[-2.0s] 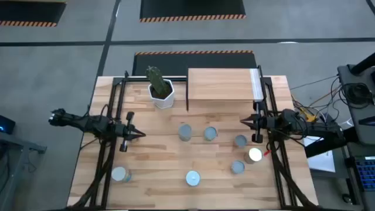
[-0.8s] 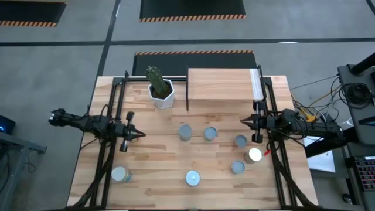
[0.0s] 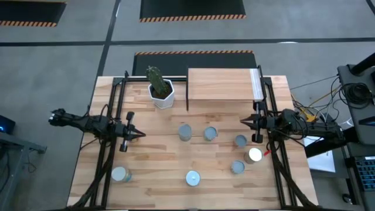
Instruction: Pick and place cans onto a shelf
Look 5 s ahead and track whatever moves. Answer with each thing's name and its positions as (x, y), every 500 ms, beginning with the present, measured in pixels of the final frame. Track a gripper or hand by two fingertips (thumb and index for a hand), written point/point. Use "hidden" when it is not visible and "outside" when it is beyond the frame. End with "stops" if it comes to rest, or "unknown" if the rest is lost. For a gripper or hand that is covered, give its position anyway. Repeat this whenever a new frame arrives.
robot's left gripper: (146, 136)/(146, 136) (144, 133)/(144, 133) (127, 129)/(127, 129) (144, 134)/(144, 134) (169, 136)/(169, 136) (185, 145)/(185, 145) (185, 149)/(185, 149) (185, 134)/(186, 140) (185, 122)/(187, 136) (185, 124)/(187, 137) (185, 125)/(187, 138)
robot's right gripper: (239, 122)/(239, 122) (239, 122)/(239, 122) (242, 117)/(242, 117) (247, 109)/(247, 109) (251, 105)/(251, 105) (251, 104)/(251, 104) (250, 105)/(250, 105) stops

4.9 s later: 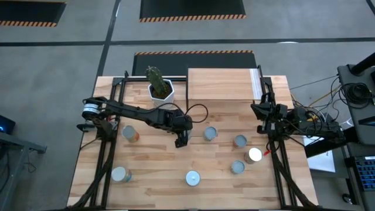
can with blue-green label: (185, 132) (186, 132) (193, 102) (201, 72) (194, 72) (200, 79) (201, 80) (201, 81) (201, 80) (201, 79) (198, 77)
robot's left gripper: (185, 125)/(187, 138) (186, 125)/(188, 137) (196, 105)/(200, 117) (192, 62)/(199, 72) (187, 63)/(194, 73) (195, 70)/(202, 80) (197, 72)/(203, 82) (196, 72)/(203, 83) (201, 71)/(205, 81) (205, 79)/(205, 80) (201, 77)/(201, 77)

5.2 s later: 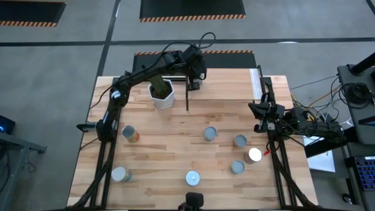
human hand: outside (185, 206)/(181, 202) (182, 209)/(178, 204) (176, 210)/(172, 205) (175, 207)/(170, 202) outside outside outside outside outside outside
robot's left gripper: (200, 74)/(200, 74) (199, 68)/(199, 68) (196, 72)/(196, 72) (191, 73)/(191, 73) (189, 70)/(189, 70) (190, 89)/(190, 89) (186, 136)/(186, 136) (183, 147)/(183, 147) (174, 143)/(174, 143) (140, 132)/(140, 132) (128, 127)/(129, 128)

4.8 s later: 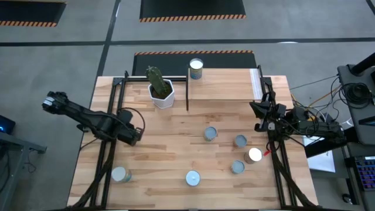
robot's left gripper: (131, 128)/(131, 128) (126, 127)/(131, 129) (121, 126)/(135, 130) (122, 127)/(135, 131) (123, 128)/(136, 132) (127, 130)/(138, 134) (151, 132)/(161, 141) (172, 122)/(179, 135) (185, 102)/(193, 115) (200, 87)/(207, 100) (201, 83)/(208, 95)

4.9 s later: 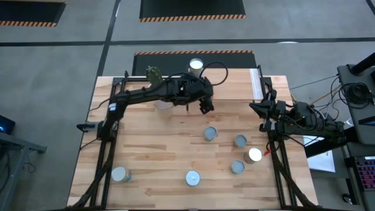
can with orange label: (205, 94) (200, 85) stops
robot's left gripper: (202, 85)/(209, 97) (199, 79)/(207, 89) (196, 75)/(205, 85) (197, 73)/(205, 83) (197, 76)/(201, 87) (200, 104)/(200, 106) (189, 112)/(189, 112) (184, 110)/(184, 111) (190, 102)/(190, 102) (192, 94)/(192, 94) (195, 88)/(195, 88)
robot's right gripper: (246, 105)/(246, 105) (246, 105)/(246, 105) (246, 105)/(246, 105) (246, 105)/(246, 105) (246, 105)/(246, 105) (234, 108)/(234, 108) (225, 104)/(225, 104) (217, 96)/(217, 96) (213, 80)/(213, 80) (207, 74)/(207, 74) (206, 75)/(206, 75)

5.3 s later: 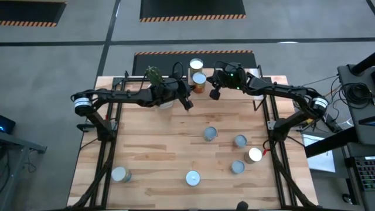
robot's left gripper: (195, 86)/(195, 87) (193, 85)/(193, 85) (189, 87)/(189, 87) (190, 90)/(190, 90) (186, 96)/(186, 96) (184, 95)/(184, 95) (185, 95)/(185, 95) (185, 99)/(185, 99) (176, 107)/(176, 107) (168, 107)/(168, 107) (169, 106)/(169, 106)
robot's right gripper: (205, 78)/(205, 78) (204, 84)/(204, 84) (206, 83)/(206, 83) (203, 84)/(203, 84) (201, 93)/(201, 93) (197, 91)/(197, 91) (198, 89)/(198, 89) (200, 95)/(200, 95) (203, 120)/(203, 120) (213, 134)/(213, 134) (215, 134)/(215, 134)

